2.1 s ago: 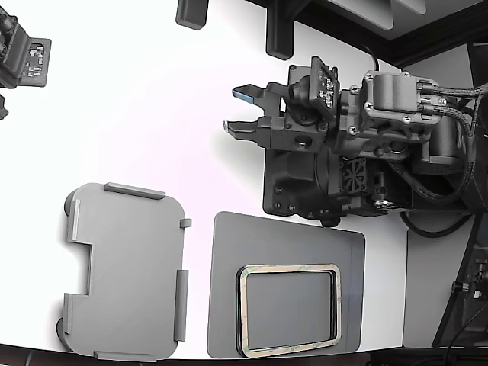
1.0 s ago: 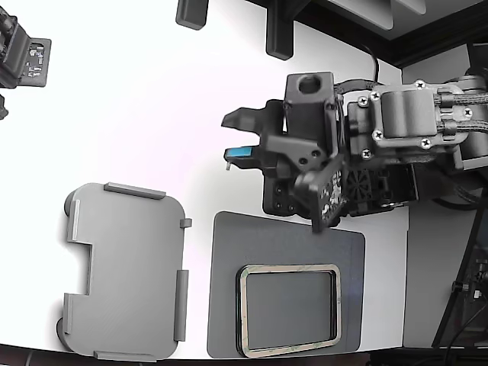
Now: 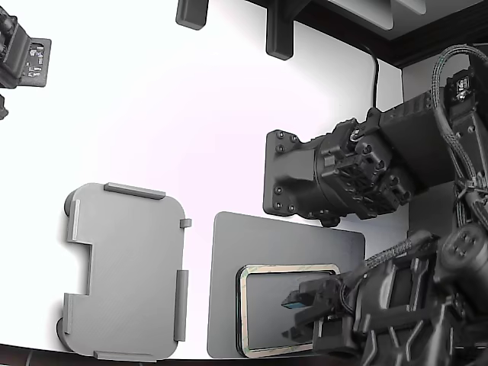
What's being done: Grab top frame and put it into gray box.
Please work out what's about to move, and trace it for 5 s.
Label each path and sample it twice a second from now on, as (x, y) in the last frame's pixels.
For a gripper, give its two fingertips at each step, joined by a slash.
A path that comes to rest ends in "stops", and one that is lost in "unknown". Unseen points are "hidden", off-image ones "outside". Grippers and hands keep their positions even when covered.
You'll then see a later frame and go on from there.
rectangular frame with beige tape: (291, 308) (291, 308) (291, 308) (291, 308) (291, 308) (291, 308) (291, 308) (291, 307) (293, 304) (295, 308) (291, 320)
black robot gripper: (282, 304)/(283, 335) (304, 332)/(305, 361) (308, 333)/(308, 361) (311, 336)/(311, 359) (313, 339)/(313, 355) (314, 341)/(313, 353) (312, 341)/(311, 352) (311, 341)/(310, 351) (309, 340)/(308, 350) (306, 346)/(305, 356) (282, 355)/(282, 362)

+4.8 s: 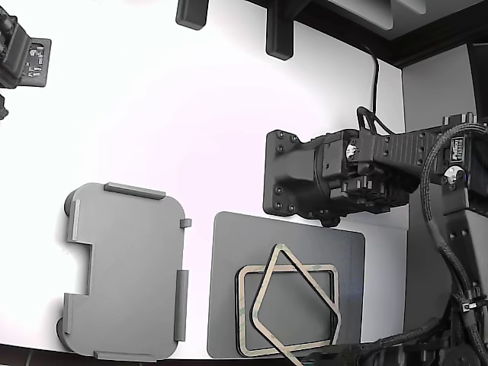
rectangular frame with beige tape: (296, 315) (283, 327) (208, 301) (132, 274) (120, 270) (125, 273) (130, 275) stops
black robot gripper: (300, 358)/(300, 364) (255, 350)/(255, 358) (213, 297)/(212, 304) (170, 245)/(169, 251) (165, 238)/(163, 244) (171, 243)/(169, 249) (176, 248)/(175, 254) (177, 247)/(176, 253) stops

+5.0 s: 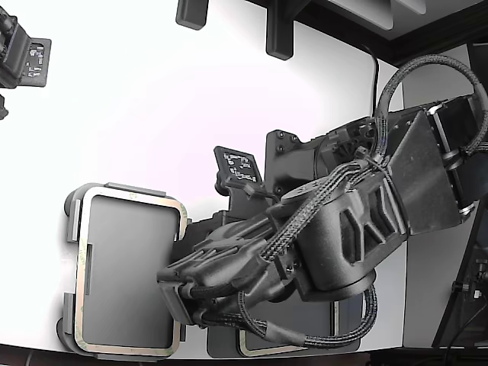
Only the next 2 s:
black robot gripper: (178, 244)/(175, 251) (176, 234)/(165, 244) (175, 223)/(155, 237) (185, 120)/(161, 136) (224, 78)/(214, 114)

